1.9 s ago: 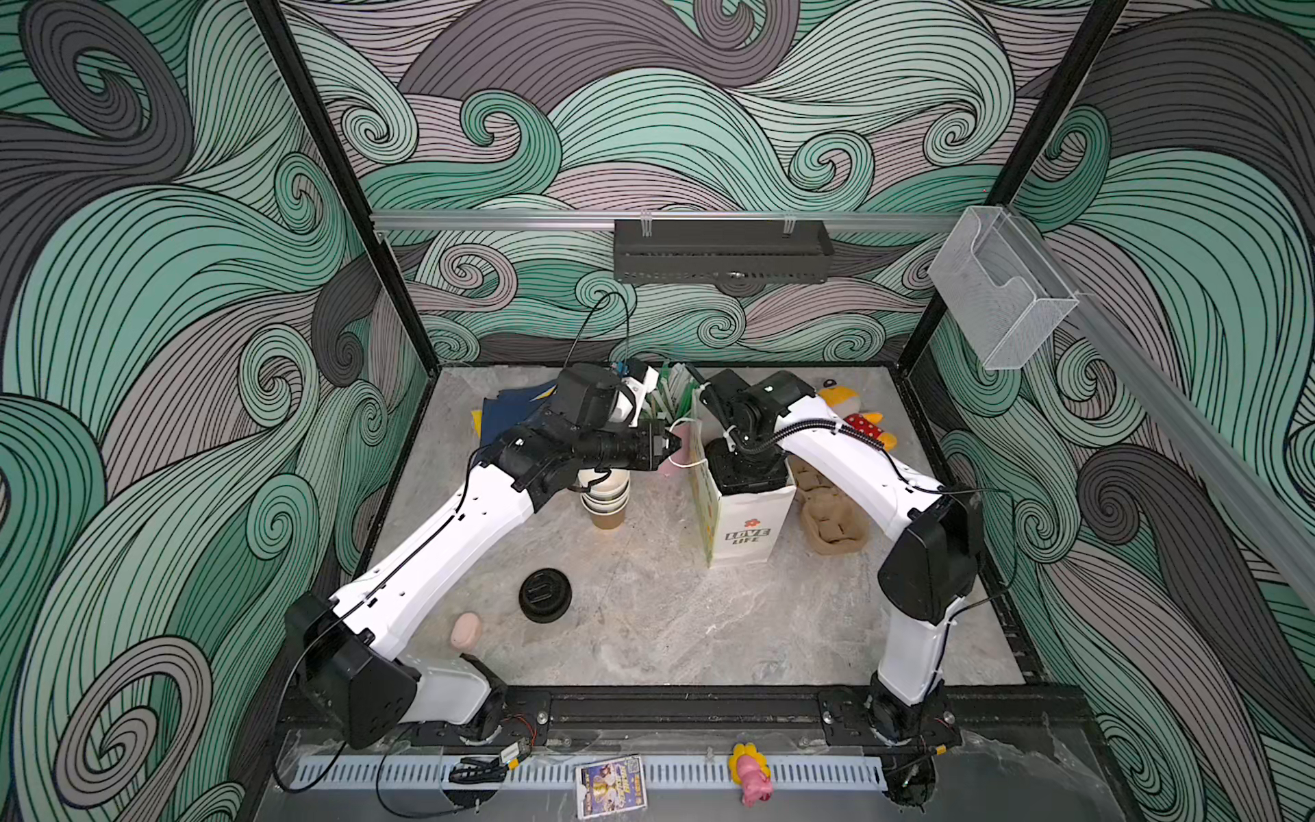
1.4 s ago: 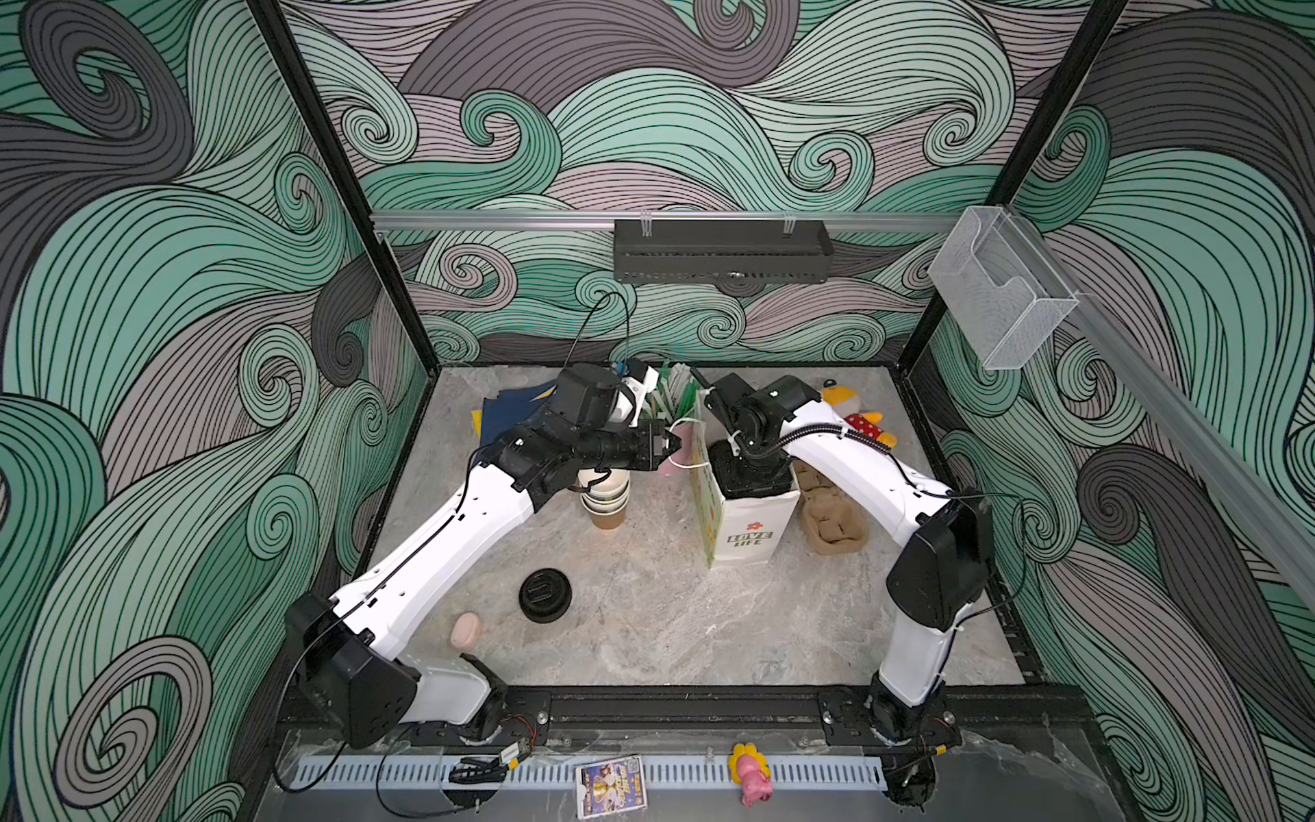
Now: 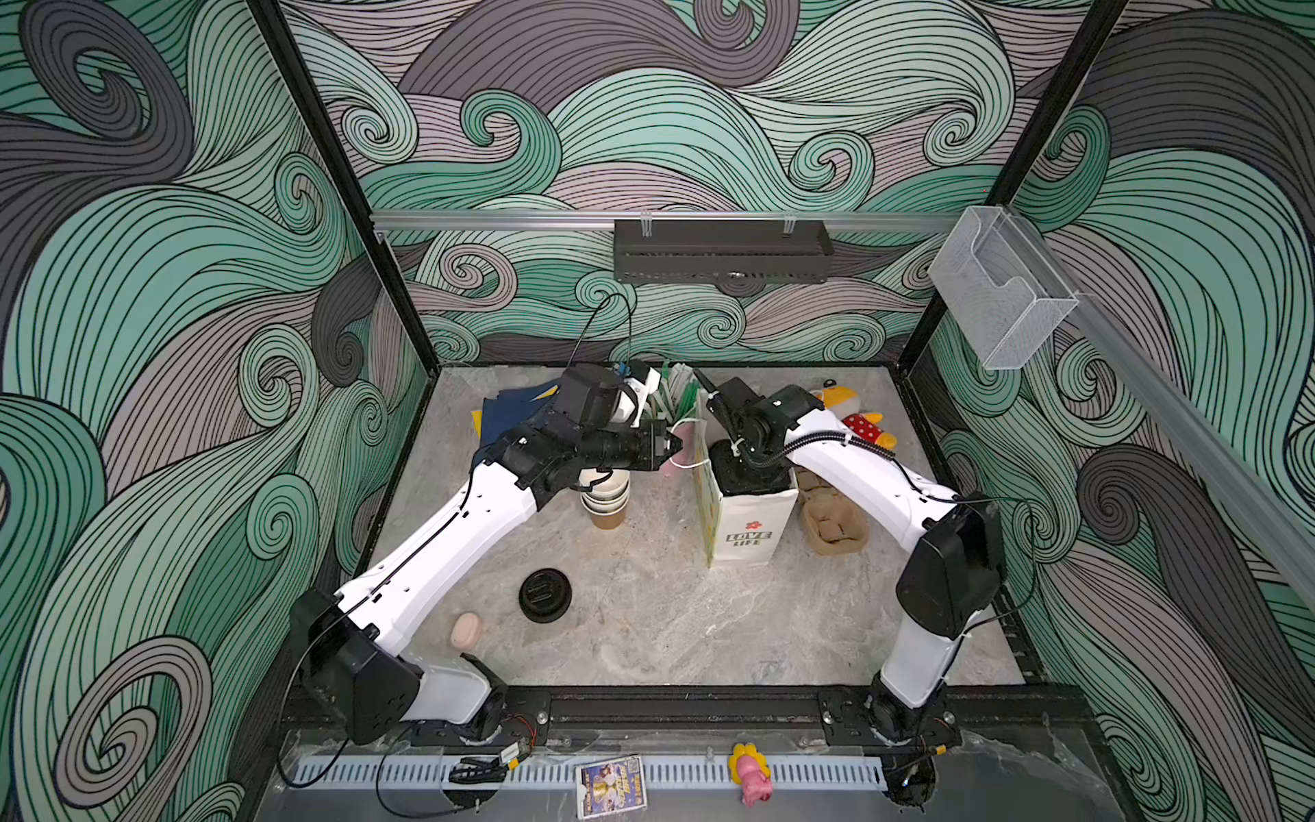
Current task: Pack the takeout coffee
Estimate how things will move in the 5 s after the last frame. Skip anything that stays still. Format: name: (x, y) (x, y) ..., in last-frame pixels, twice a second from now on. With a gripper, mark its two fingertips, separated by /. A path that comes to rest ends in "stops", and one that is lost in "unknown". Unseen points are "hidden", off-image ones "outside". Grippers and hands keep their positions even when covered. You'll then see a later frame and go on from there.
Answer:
right gripper: (732, 481)/(762, 477) (732, 481)/(762, 477) (732, 479)/(762, 475) (732, 479)/(762, 475) (732, 479)/(762, 475) (731, 479)/(763, 475) (729, 479)/(764, 475) (728, 478)/(767, 475) (730, 473)/(770, 474) (736, 448)/(762, 463) (761, 416)/(767, 443)

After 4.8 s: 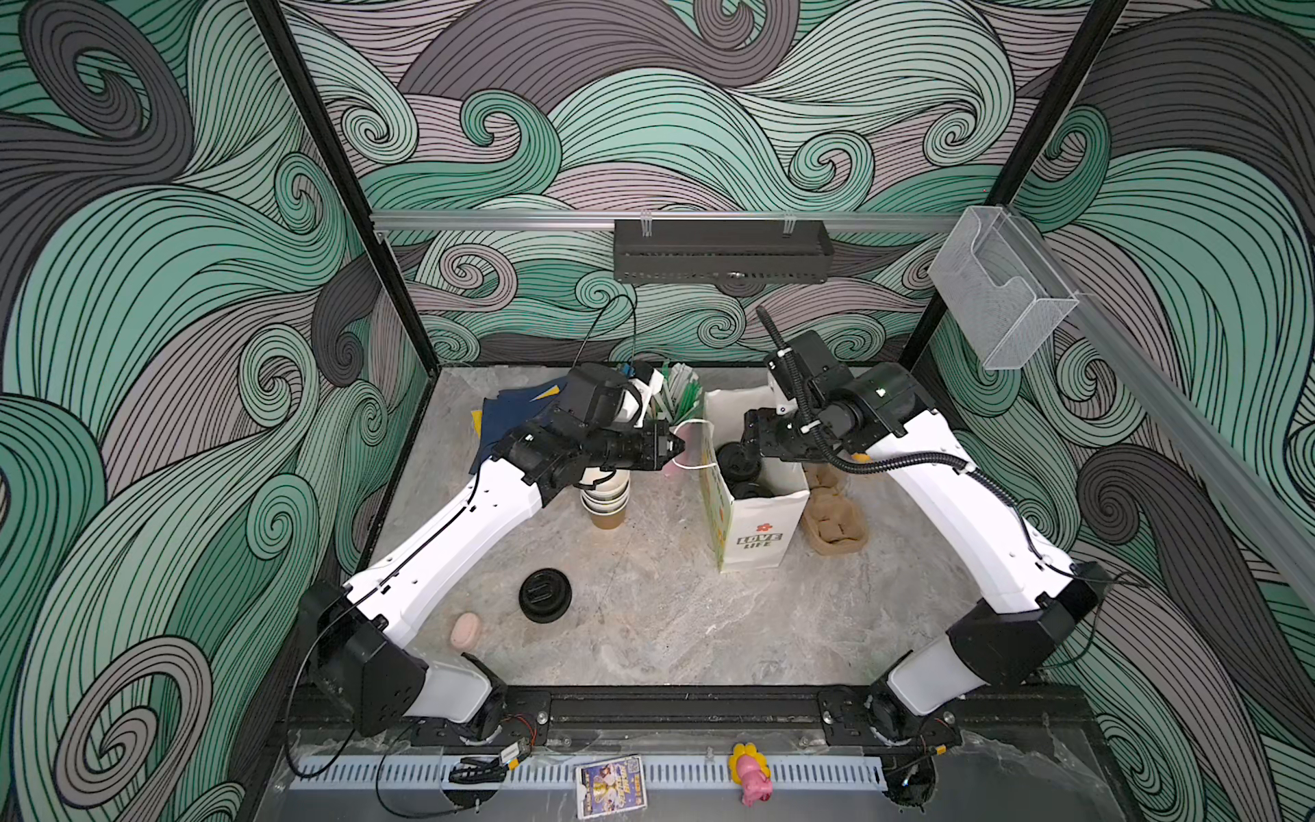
left gripper: (684, 442)/(684, 448) (674, 397)/(666, 423) (666, 405)/(657, 427) (676, 407)/(657, 421) (674, 409)/(663, 418) (673, 404)/(664, 411) (672, 398)/(665, 402) (655, 394)/(650, 399) (633, 391)/(631, 397) (650, 404)/(648, 410) (662, 410)/(660, 416)
right gripper: (744, 425)/(750, 452) (787, 401)/(793, 429) (783, 403)/(791, 429) (787, 403)/(793, 429) (789, 403)/(795, 429) (794, 405)/(800, 432) (800, 408)/(806, 435) (762, 409)/(776, 435) (713, 409)/(737, 434) (681, 417)/(700, 437) (669, 413)/(684, 428)

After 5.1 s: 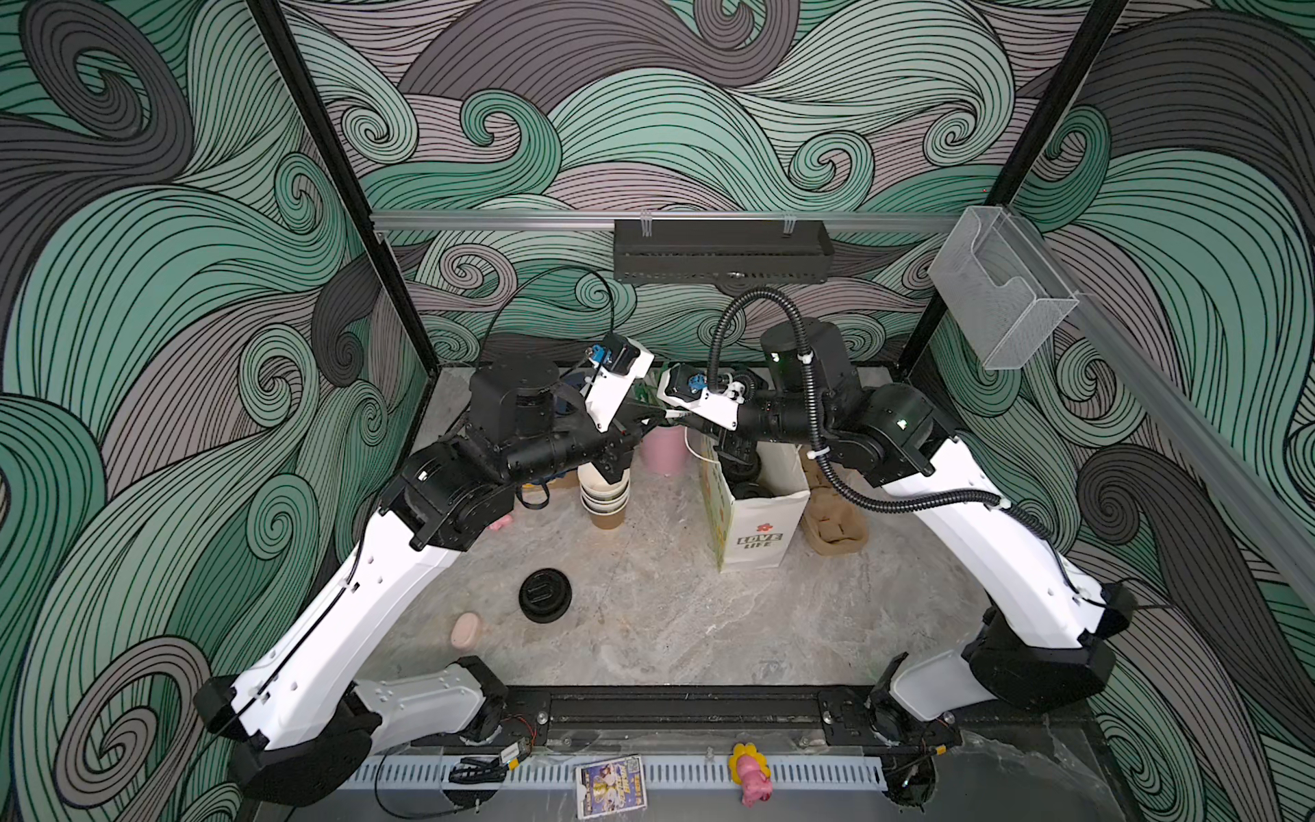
white wrapped straw: (680, 413) (684, 415) (702, 434) (721, 453) (733, 459) stops
left gripper: (664, 411)/(662, 417) (672, 403)/(676, 421) (652, 401)/(655, 423) (632, 400)/(633, 424) (640, 390)/(636, 414) (661, 388)/(652, 404) (664, 399)/(653, 405) (660, 395)/(653, 399) (655, 356)/(651, 360) (640, 366)/(638, 372) (644, 383)/(644, 389)
right gripper: (668, 411)/(682, 425) (674, 415)/(680, 423) (697, 427)/(703, 436) (720, 439)/(726, 449) (750, 427)/(758, 447) (771, 410)/(781, 439) (779, 411)/(789, 442) (789, 413)/(797, 442) (770, 390)/(789, 425) (690, 393)/(718, 421) (645, 418)/(667, 433)

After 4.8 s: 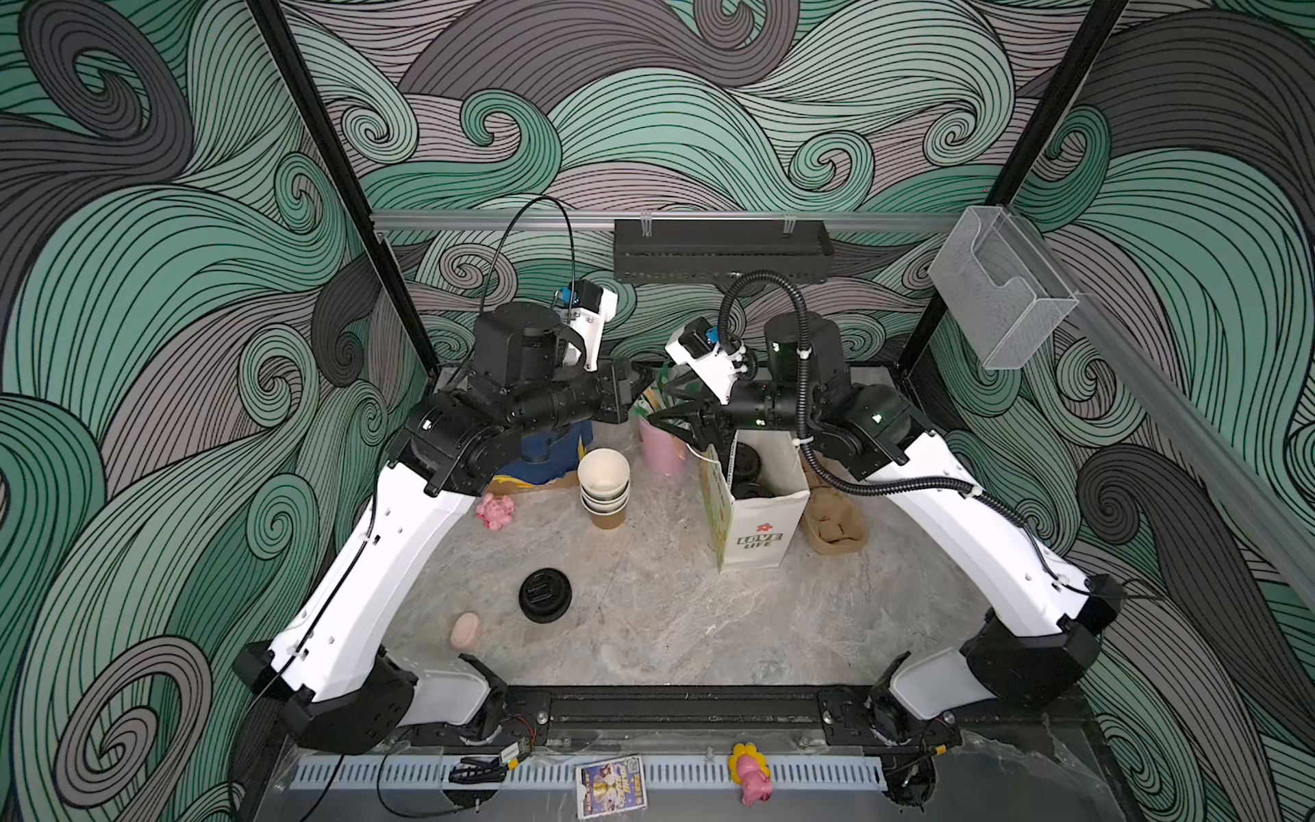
wooden stirrer: (653, 399) (657, 401) (681, 410) (717, 424) (753, 437) (753, 442) (736, 442) (723, 442) stops
left gripper: (641, 382)/(641, 388) (649, 384)/(649, 390) (642, 379)/(640, 405) (625, 384)/(624, 411) (608, 389)/(608, 417) (592, 399)/(588, 426) (576, 412)/(566, 436) (566, 427)/(546, 446) (569, 446)/(531, 453) stops
right gripper: (649, 417)/(674, 436) (637, 419)/(653, 427) (665, 415)/(672, 422) (709, 411)/(716, 421) (754, 408)/(760, 420) (762, 402)/(770, 417) (753, 395)/(762, 414) (750, 392)/(761, 413) (762, 396)/(775, 420) stops

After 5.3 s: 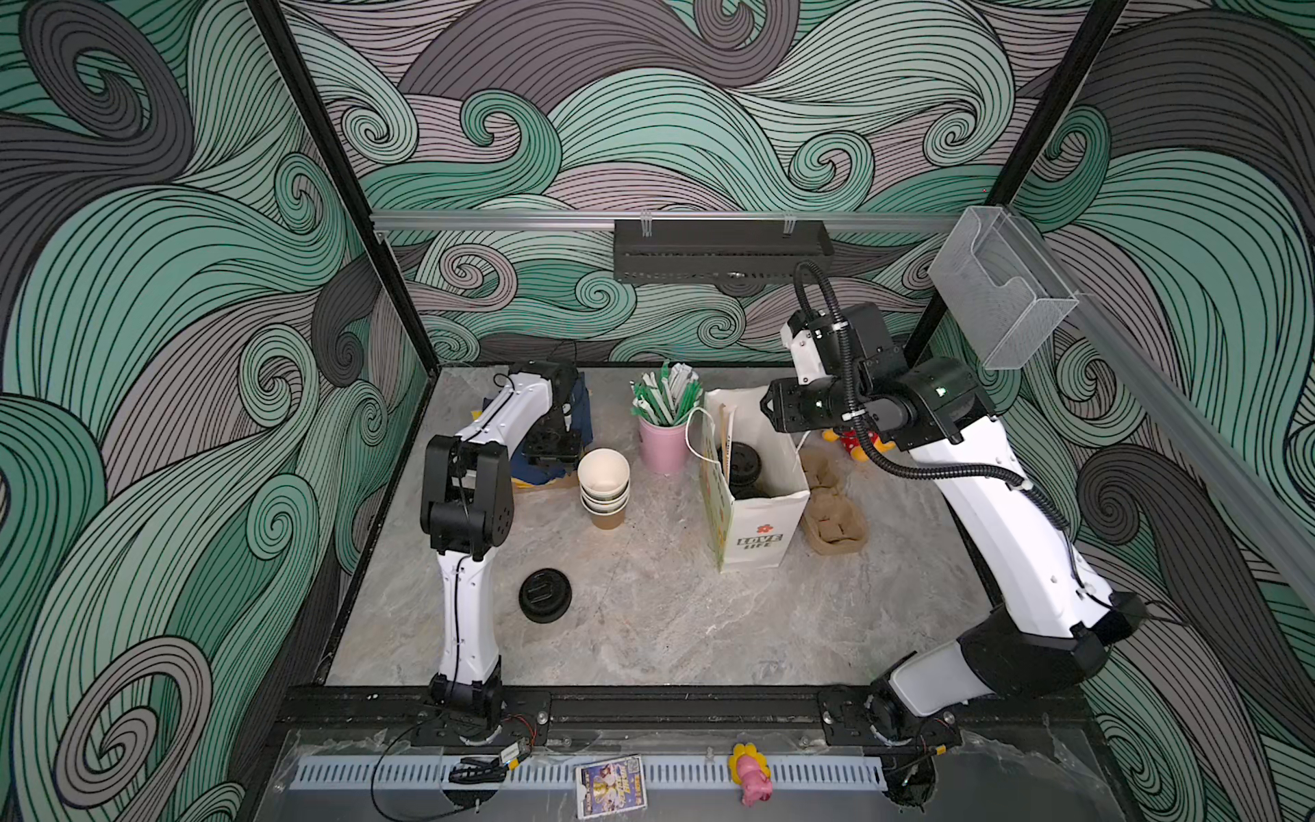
navy blue napkin: (538, 436) (538, 436) (536, 435) (536, 449) (536, 460) (536, 460) (533, 456) (524, 436) (530, 382) (636, 364) (700, 390)
left gripper: (569, 454)/(532, 458) (561, 450)/(540, 454) (549, 452)/(540, 454) (560, 468)/(552, 471) (570, 477)/(562, 481) (564, 476)/(556, 480) (558, 472)/(550, 476) (550, 446)/(542, 451) (538, 373)/(533, 379) (618, 338)/(617, 346) (677, 358)/(677, 365)
right gripper: (762, 399)/(775, 423) (764, 401)/(777, 425) (766, 402)/(777, 427) (766, 403)/(777, 427) (766, 403)/(777, 427) (766, 403)/(777, 427) (766, 403)/(777, 427) (764, 398)/(776, 423) (741, 376)/(762, 405) (706, 362)/(730, 393) (698, 381)/(718, 404)

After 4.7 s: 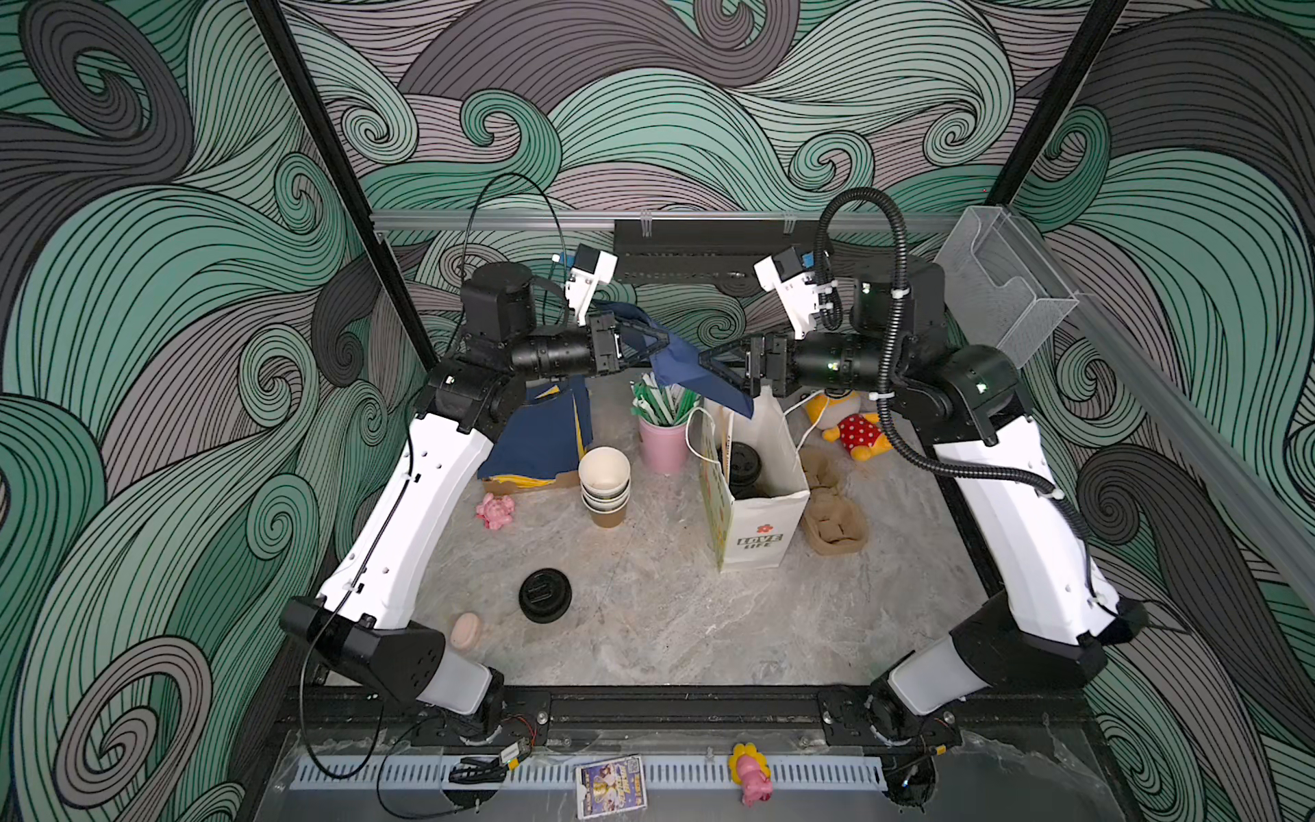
navy blue napkin: (684, 368) (711, 405) (705, 409) (726, 420) (746, 432) (746, 443) stops
left gripper: (660, 339)/(660, 347) (688, 370)/(688, 376) (697, 370)/(694, 380) (670, 372)/(665, 392) (647, 376)/(638, 403) (622, 381)/(615, 410) (593, 389)/(586, 418) (550, 418)/(537, 446) (503, 451)/(483, 480) (494, 459)/(475, 486) (495, 460)/(478, 485)
right gripper: (701, 356)/(723, 388) (697, 399)/(715, 415) (701, 397)/(707, 405) (729, 406)/(734, 414) (756, 419)/(760, 427) (744, 443)/(751, 452) (731, 433)/(743, 455) (736, 420)/(746, 444) (744, 407)/(751, 432) stops

